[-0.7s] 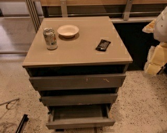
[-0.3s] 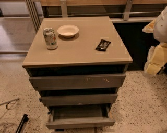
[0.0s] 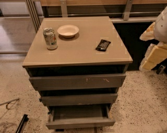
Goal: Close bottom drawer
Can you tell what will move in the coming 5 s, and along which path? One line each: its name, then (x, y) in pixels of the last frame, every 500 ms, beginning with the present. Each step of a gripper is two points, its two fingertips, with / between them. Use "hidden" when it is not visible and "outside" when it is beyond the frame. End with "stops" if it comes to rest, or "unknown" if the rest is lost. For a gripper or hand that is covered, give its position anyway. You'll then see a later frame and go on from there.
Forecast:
robot gripper with yellow fingers: (140, 38)/(140, 70) (137, 56)/(136, 66) (129, 75)/(129, 77) (122, 85)/(122, 87) (117, 97)/(118, 99) (112, 109)/(112, 111) (107, 117)/(108, 119) (104, 122)/(105, 124) (101, 125)/(102, 127) (99, 128)/(99, 130) (98, 131)/(99, 132)

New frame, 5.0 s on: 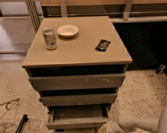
gray wooden bottom drawer: (80, 117) (80, 117) (80, 117) (80, 117) (80, 117) (80, 115) (80, 113) (80, 112) (80, 110) (80, 107) (80, 107)
robot gripper with yellow fingers: (98, 131)/(99, 132) (98, 131)/(98, 132) (97, 131)/(98, 132) (96, 131)/(96, 132) (95, 128)/(95, 130) (94, 125)/(94, 127) (94, 122)/(94, 124) (94, 119)/(94, 121) (93, 116)/(93, 118) (92, 113)/(92, 115) (91, 112)/(91, 114)

